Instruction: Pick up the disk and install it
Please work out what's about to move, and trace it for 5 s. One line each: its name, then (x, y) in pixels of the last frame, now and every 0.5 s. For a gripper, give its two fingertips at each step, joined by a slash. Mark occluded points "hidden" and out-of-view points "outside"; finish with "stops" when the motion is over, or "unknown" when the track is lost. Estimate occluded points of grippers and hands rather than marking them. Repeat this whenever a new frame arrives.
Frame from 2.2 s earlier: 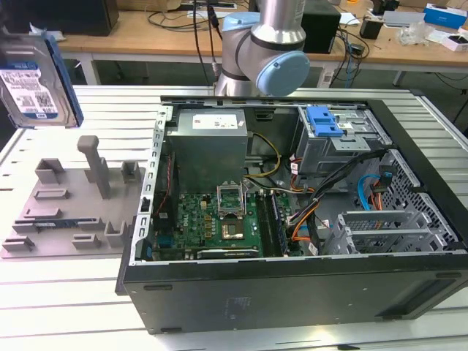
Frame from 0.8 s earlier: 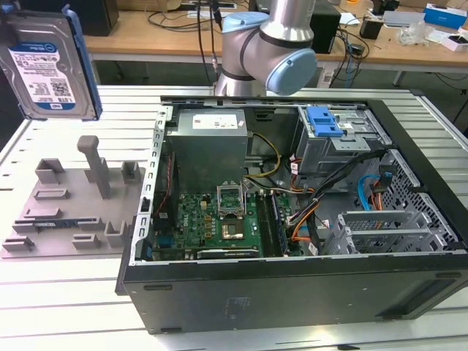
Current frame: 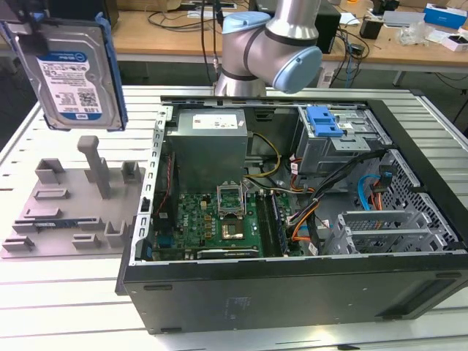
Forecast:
hard drive in blue caddy: (72, 76) (96, 81) (120, 87) (145, 92) (169, 96) (193, 100) (220, 103) (248, 107) (268, 110) (284, 112) (285, 112)
gripper: (48, 44)/(39, 53) (64, 48)/(56, 58) (86, 54)/(79, 64) (121, 59)/(116, 69) (144, 62)/(141, 73) (167, 66)/(165, 77) (197, 70)/(196, 82) (225, 74)/(227, 86) (246, 76)/(248, 88) (264, 78)/(268, 90) (264, 78)/(268, 90)

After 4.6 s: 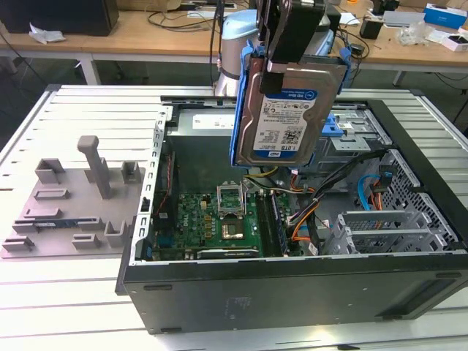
hard drive in blue caddy: (285, 112) (285, 112) (285, 112) (285, 112) (288, 112) (290, 114) (290, 114) (294, 116) (313, 124) (332, 132) (351, 141)
gripper: (264, 78)/(268, 90) (264, 78)/(268, 90) (264, 78)/(268, 90) (264, 78)/(268, 90) (266, 78)/(270, 90) (267, 80)/(271, 93) (267, 82)/(271, 95) (268, 82)/(272, 96) (278, 89)/(283, 104) (296, 97)/(302, 113) (316, 105)/(324, 122)

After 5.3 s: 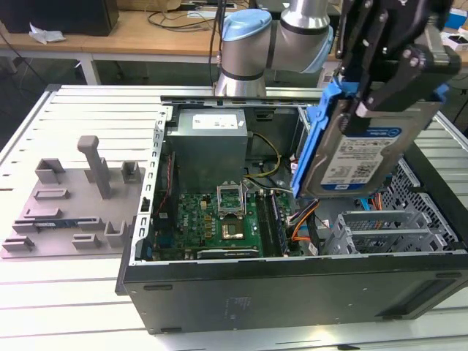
hard drive in blue caddy: (362, 146) (377, 149) (391, 153) (406, 157) (418, 160) (419, 161) (420, 162) (421, 162) (420, 165) stops
gripper: (332, 110)/(340, 127) (354, 114)/(364, 131) (382, 121)/(393, 139) (400, 124)/(413, 143) (410, 127)/(423, 146) (412, 129)/(425, 147) (412, 129)/(426, 147) (413, 129)/(426, 148) (412, 132)/(425, 150) (411, 134)/(424, 152) (411, 136)/(424, 154)

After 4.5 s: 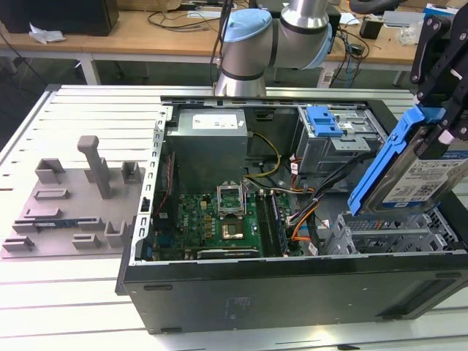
hard drive in blue caddy: (420, 167) (419, 169) (418, 171) (417, 173) (416, 175) (415, 178) (412, 183) (409, 187) (406, 192) (401, 199) (394, 209)
gripper: (411, 134)/(424, 152) (411, 136)/(424, 154) (410, 138)/(423, 156) (409, 140)/(422, 159) (409, 143)/(421, 161) (408, 147)/(421, 165) (405, 151)/(418, 170) (403, 155)/(415, 174) (399, 160)/(411, 179) (396, 166)/(407, 185) (390, 175)/(400, 194)

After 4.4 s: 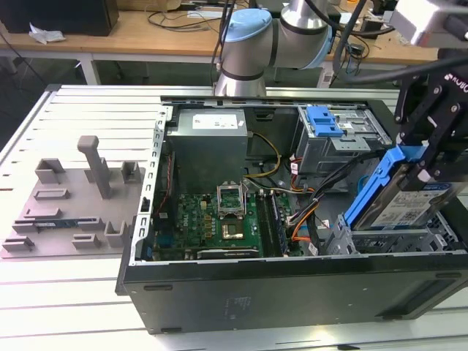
hard drive in blue caddy: (403, 197) (395, 207) (388, 218) (380, 229) (372, 239) (369, 243) stops
gripper: (397, 165)/(408, 184) (391, 173)/(402, 191) (386, 182)/(396, 200) (384, 185)/(394, 203) (381, 177)/(399, 210) (380, 173)/(402, 212) (380, 173)/(402, 213) (380, 173)/(402, 213) (380, 173)/(402, 212) (379, 175)/(404, 209) (379, 174)/(406, 202)

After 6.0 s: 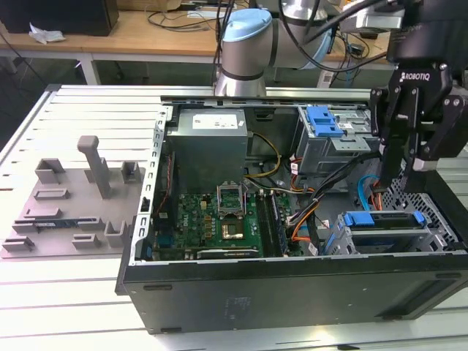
gripper: (387, 176)/(410, 188) (389, 175)/(410, 185) (386, 167)/(405, 176) (378, 153)/(395, 160) (384, 148)/(401, 153) (390, 140)/(405, 144) (383, 147)/(394, 152) (382, 148)/(393, 152) (384, 149)/(395, 153) (387, 152)/(400, 155) (386, 155)/(398, 158)

